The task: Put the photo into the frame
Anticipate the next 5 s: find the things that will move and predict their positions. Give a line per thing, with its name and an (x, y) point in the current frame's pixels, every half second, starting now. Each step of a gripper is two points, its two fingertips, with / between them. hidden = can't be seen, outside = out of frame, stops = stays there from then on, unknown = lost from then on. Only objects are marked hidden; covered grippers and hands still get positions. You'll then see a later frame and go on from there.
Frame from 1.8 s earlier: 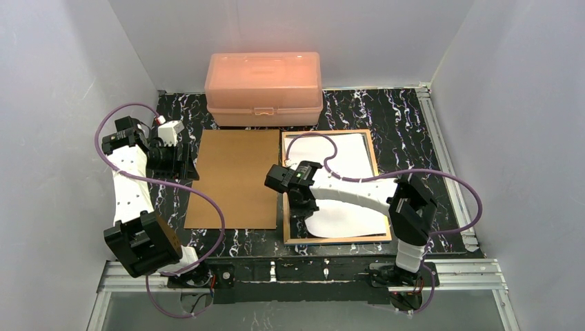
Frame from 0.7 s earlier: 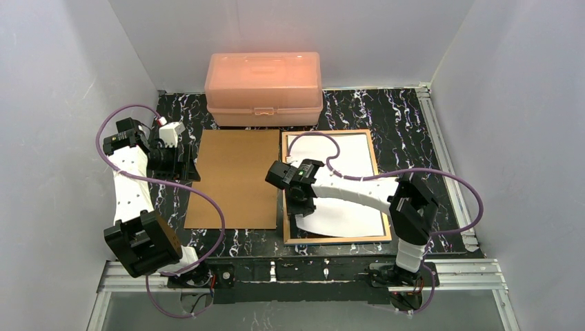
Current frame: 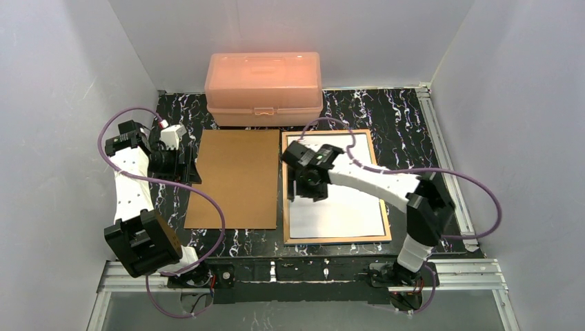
brown backing board: (235, 178) (235, 178) (235, 178) (235, 178) (235, 178) (235, 178) (234, 179) (230, 182) (227, 186) (225, 186) (229, 179)
robot's left gripper: (184, 180)/(201, 180) (188, 182)/(204, 183) (183, 185)/(196, 183) (176, 188)/(182, 186) (177, 188)/(183, 186) (183, 186)/(189, 184) (185, 185)/(190, 184) (186, 185)/(189, 185) (186, 185)/(189, 185) (185, 183)/(188, 183) (196, 186)/(198, 187)
robot's right gripper: (294, 199)/(314, 199) (357, 180)/(382, 190) (373, 169)/(395, 182) (271, 172)/(295, 172) (255, 188)/(279, 188) (255, 190)/(279, 190) (252, 189)/(275, 192) (248, 193)/(269, 200) (241, 195)/(261, 203) (235, 199)/(251, 205) (219, 182)/(232, 184)

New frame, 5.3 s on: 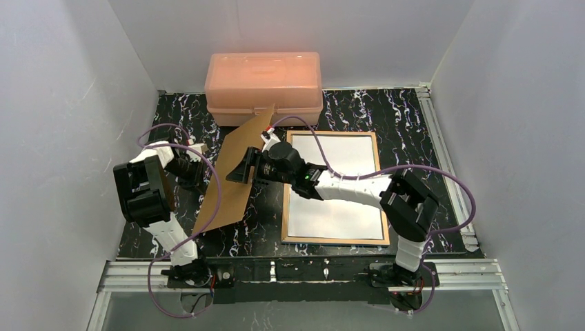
brown backing board: (233, 174) (238, 174) (238, 169) (235, 158) (227, 138) (218, 122) (211, 133) (213, 154) (229, 165) (240, 172) (227, 170)
robot's left gripper: (204, 194)/(206, 194) (206, 197)/(208, 197) (205, 198)/(208, 198) (177, 129)/(203, 145) (202, 180)/(222, 212) (205, 169)/(215, 190) (205, 160)/(205, 162) (207, 166)/(208, 167) (210, 174)/(211, 176) (217, 184)/(217, 186) (215, 177)/(216, 179)
robot's right gripper: (227, 177)/(240, 179) (248, 177)/(257, 178) (259, 177)/(259, 177) (256, 168)/(256, 168) (240, 132)/(240, 132) (238, 133)/(238, 133) (235, 137)/(235, 137) (236, 137)/(251, 149) (296, 160)/(304, 134) (286, 186)/(284, 157) (271, 181)/(270, 164)

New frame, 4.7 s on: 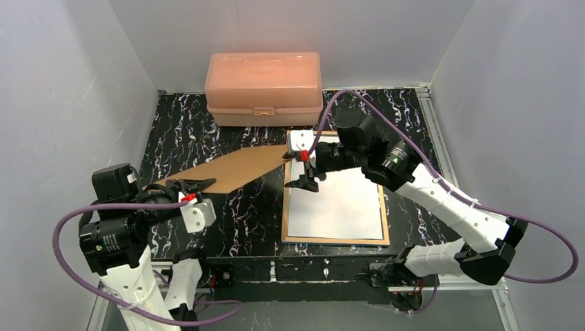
brown backing board: (230, 169) (224, 171) (243, 174) (239, 178) (258, 158) (288, 140) (326, 157) (332, 160) (335, 163) (333, 170) (330, 172)
robot's left gripper: (215, 179)/(216, 180) (216, 176)/(216, 178) (216, 172)/(217, 175) (192, 113)/(217, 149) (155, 87)/(194, 110) (174, 123)/(203, 134) (206, 156)/(223, 163) (228, 170)/(240, 179) stops
robot's right gripper: (283, 185)/(281, 159) (267, 171)/(267, 163) (267, 172)/(268, 167) (261, 183)/(261, 183) (281, 145)/(281, 145) (324, 121)/(324, 121) (356, 136)/(356, 136) (361, 139)/(361, 139) (363, 143)/(363, 143) (360, 149)/(360, 149) (359, 151)/(359, 151)

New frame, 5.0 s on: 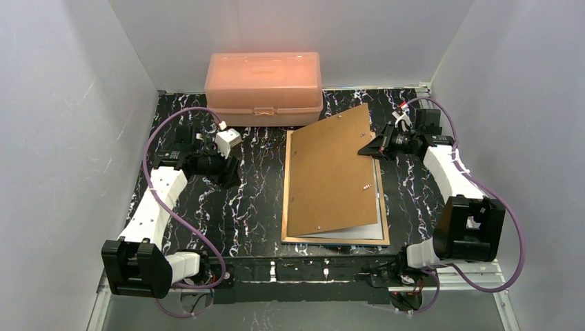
white photo sheet: (335, 187) (333, 187) (326, 191) (318, 196) (307, 196) stops
wooden picture frame: (335, 187) (333, 187) (326, 191) (318, 196) (307, 196) stops
brown backing board: (330, 172) (331, 174) (324, 180) (315, 186) (303, 187) (300, 187) (300, 187) (301, 188) (301, 187) stops
robot's left gripper: (231, 173)/(241, 182) (232, 174)/(242, 182) (233, 174)/(242, 183) (241, 179)/(249, 187) (244, 192)/(250, 197) (250, 196)/(253, 198) stops
robot's right gripper: (359, 152)/(359, 152) (359, 155)/(359, 155) (357, 162)/(357, 162) (347, 168)/(347, 168) (333, 167)/(333, 167) (331, 166)/(331, 166) stops

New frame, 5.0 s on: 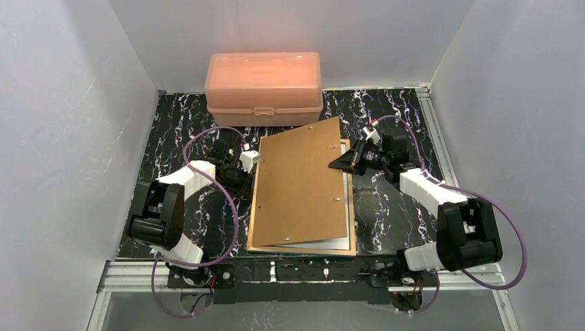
robot's right gripper: (329, 165)/(329, 165) (328, 161)/(328, 161) (330, 165)/(330, 165) (331, 164)/(331, 164) (332, 164)/(332, 164) (332, 167)/(332, 167) (334, 170)/(334, 170) (337, 175)/(337, 175) (339, 179)/(339, 179) stops

